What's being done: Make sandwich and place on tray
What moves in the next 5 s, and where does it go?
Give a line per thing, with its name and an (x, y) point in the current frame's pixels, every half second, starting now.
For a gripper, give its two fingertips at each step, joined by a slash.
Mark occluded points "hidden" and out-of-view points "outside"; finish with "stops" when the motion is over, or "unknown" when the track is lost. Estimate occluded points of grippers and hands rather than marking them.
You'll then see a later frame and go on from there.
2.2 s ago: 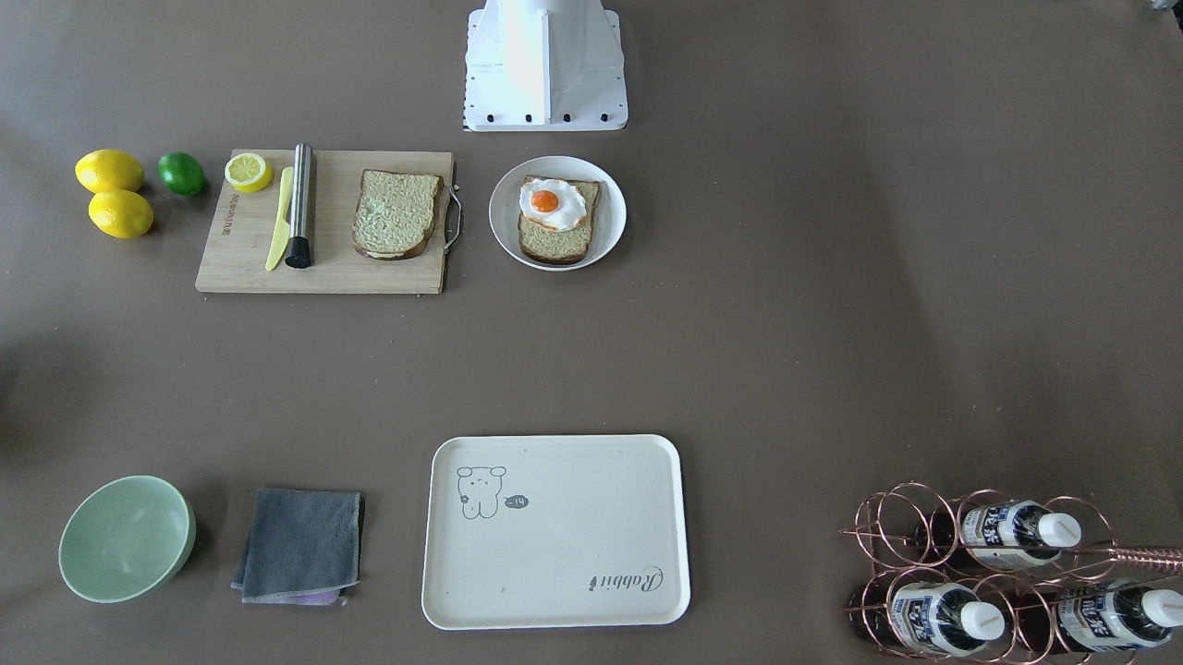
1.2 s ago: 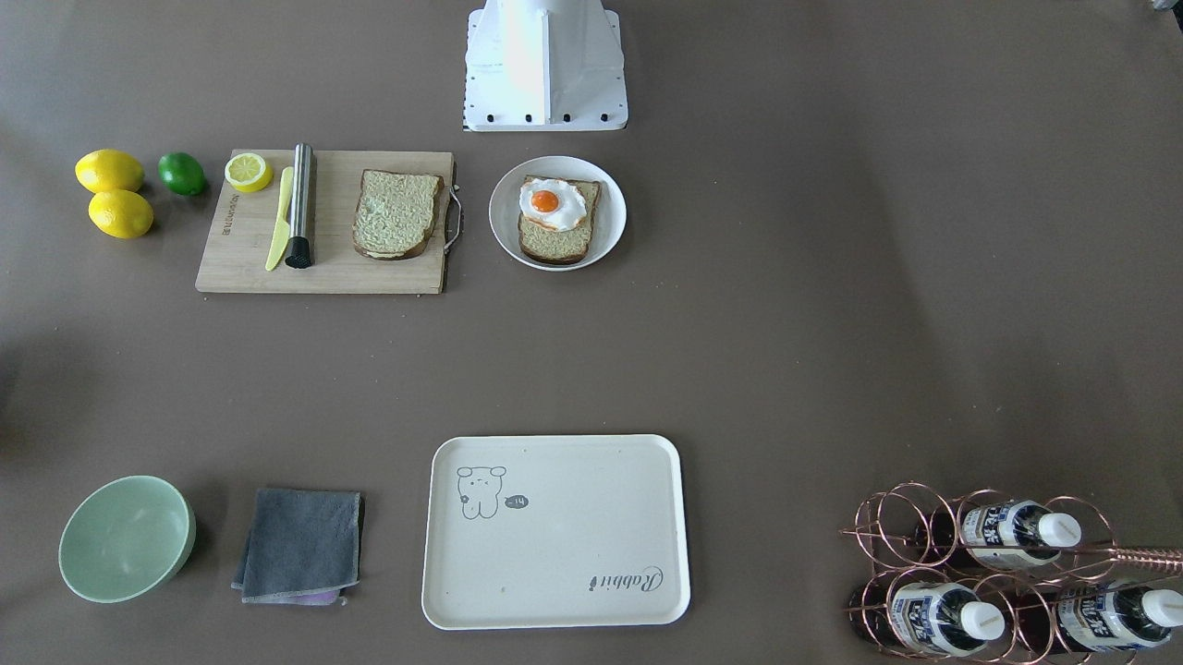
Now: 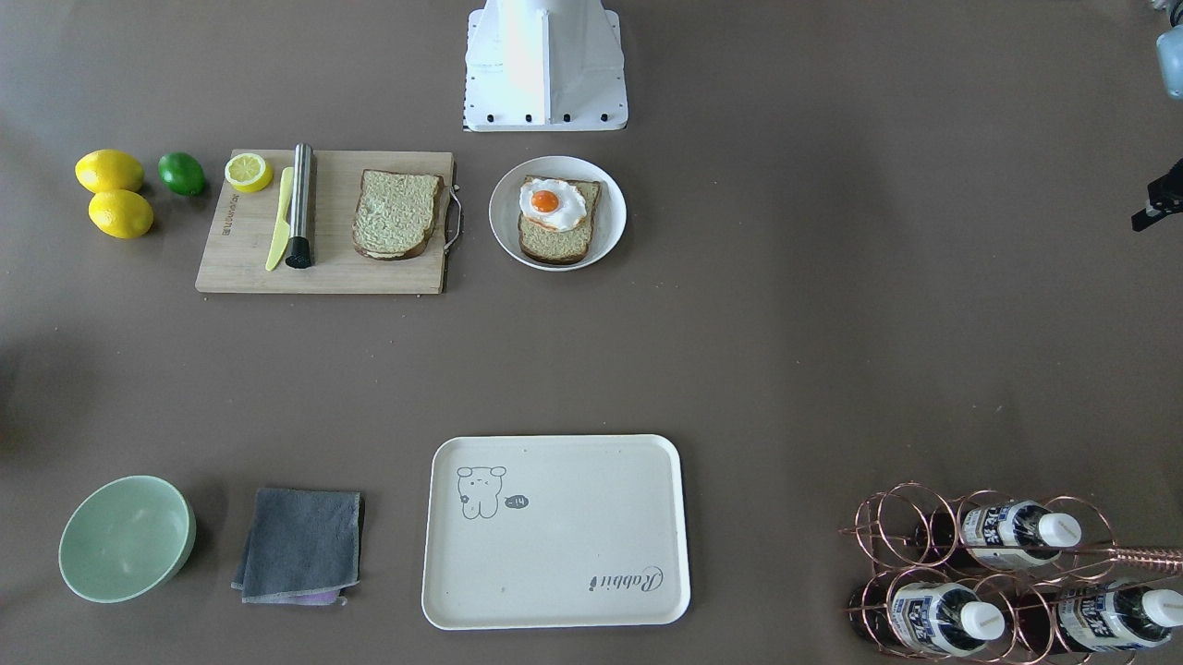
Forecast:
robot's left gripper: outside/(1123, 226) (1097, 249)/(1033, 223) (990, 283)/(923, 248) (894, 311)/(829, 272) (793, 311)/(729, 285) (710, 287)/(646, 265) (680, 278)/(617, 256) (673, 277)/(610, 254) stops
robot's right gripper: outside outside outside outside (2, 251)/outside (165, 245)/(102, 253) (297, 202)/(241, 204) (360, 177)/(308, 180) (383, 185)/(334, 189) (387, 187)/(343, 191) (388, 185)/(348, 189)

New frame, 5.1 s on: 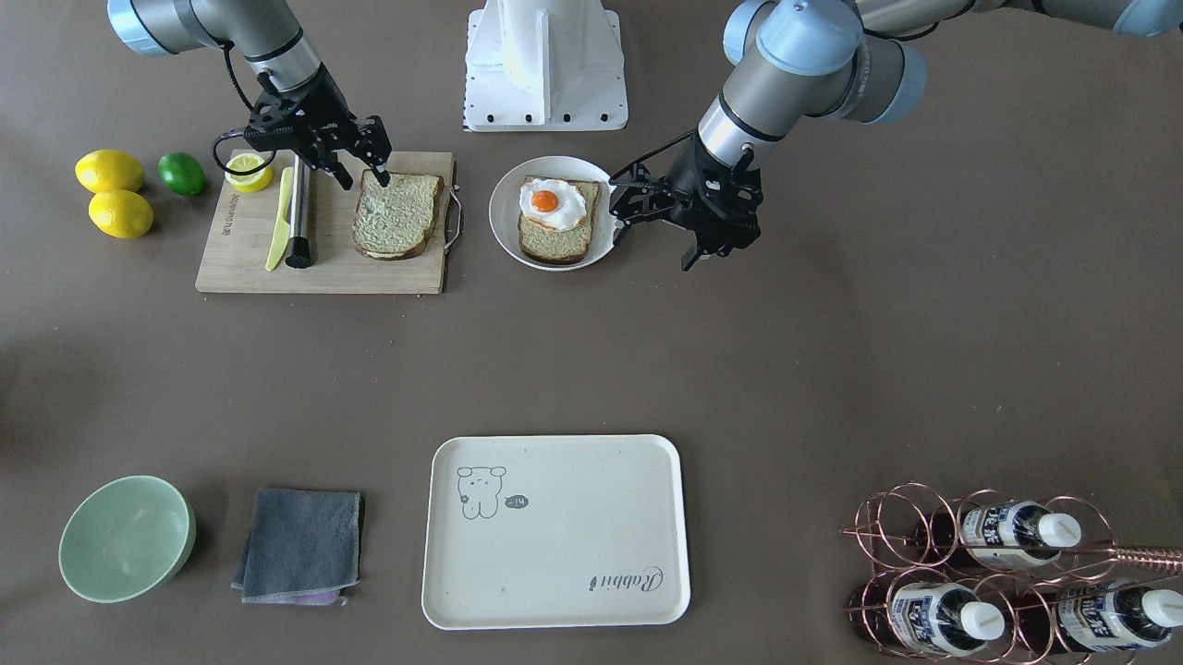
plain bread slice: (397, 214) (403, 207) (408, 199) (438, 191) (490, 192) (542, 194) (559, 197) (565, 201) (563, 207) stops
robot's right gripper: (389, 184)/(350, 188) (379, 186)/(369, 186) (383, 165)/(379, 165) (415, 151)/(412, 152) (486, 149)/(483, 150) (520, 156)/(517, 157) (534, 159)/(532, 160) (537, 164)/(535, 165) (538, 170)/(535, 171) (537, 174)/(521, 178) (505, 191)/(451, 198)

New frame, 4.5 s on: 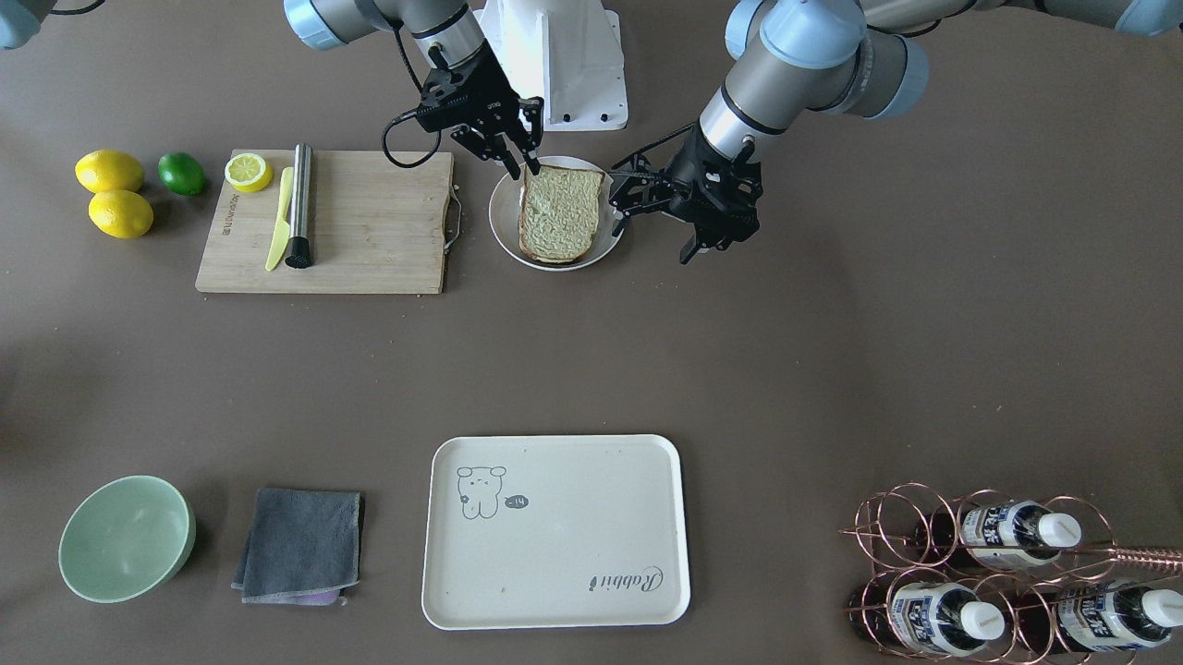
plain bread slice: (560, 212) (560, 212) (560, 212) (560, 212) (560, 212) (560, 212) (560, 212) (560, 212) (554, 229) (547, 251) (545, 344)
white round plate: (556, 212) (556, 212) (556, 212) (556, 212) (556, 212) (556, 212) (556, 212) (556, 212) (552, 230) (547, 254) (547, 344)
dark-crusted bread slice: (558, 220) (558, 220) (558, 220) (558, 220) (558, 220) (558, 220) (558, 220) (558, 220) (553, 236) (547, 258) (546, 350)
robot's left gripper: (671, 265)/(608, 240) (668, 263)/(606, 237) (671, 257)/(611, 234) (676, 248)/(618, 229) (654, 232)/(600, 216) (638, 227)/(604, 217) (628, 225)/(605, 218) (619, 226)/(605, 222) (613, 229)/(611, 228) (611, 263)/(609, 262) (612, 337)/(610, 336)
robot's right gripper: (536, 174)/(523, 177) (510, 189)/(457, 197) (361, 261)/(292, 263) (158, 292)/(74, 296) outside outside outside outside outside outside outside

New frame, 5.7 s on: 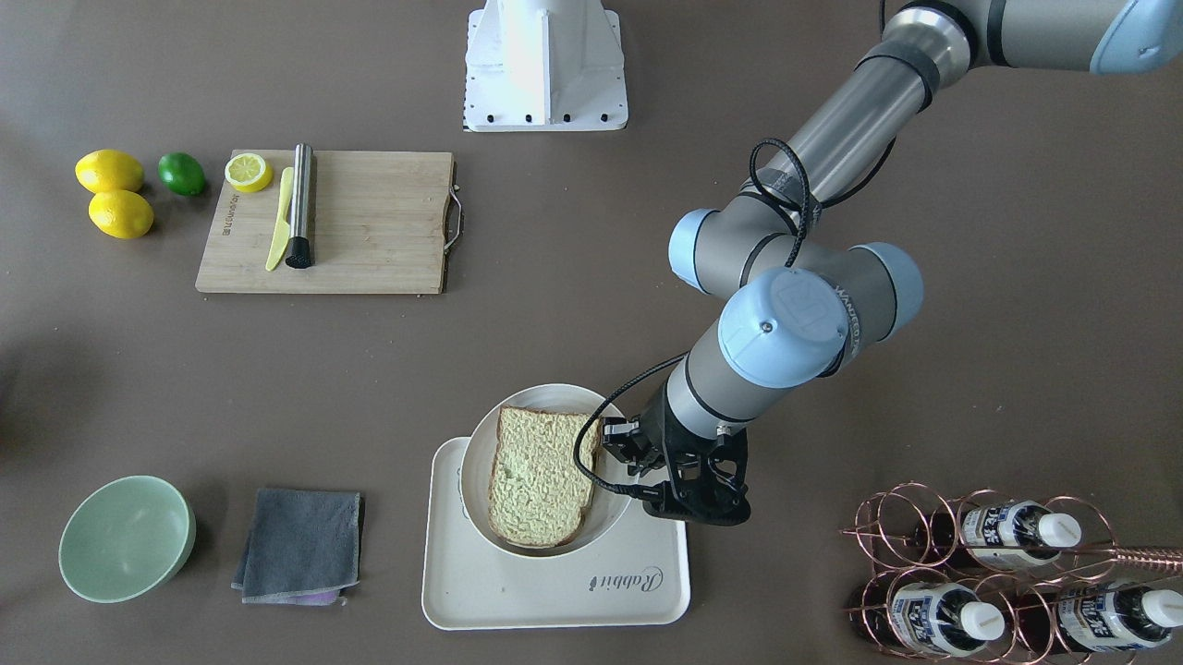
plain bread slice: (542, 477) (533, 498) (526, 510) (530, 515) (540, 521) stops
white round plate: (547, 471) (540, 493) (533, 504) (535, 508) stops
dark-crusted bread slice: (543, 480) (535, 502) (528, 514) (530, 516) stops
robot's left gripper: (630, 476)/(627, 476) (630, 514)/(628, 513) (611, 510)/(609, 510) (614, 513)/(611, 513) (635, 522)/(608, 518) (696, 496)/(621, 482) (830, 416)/(755, 394) (1086, 368)/(997, 335) outside outside outside

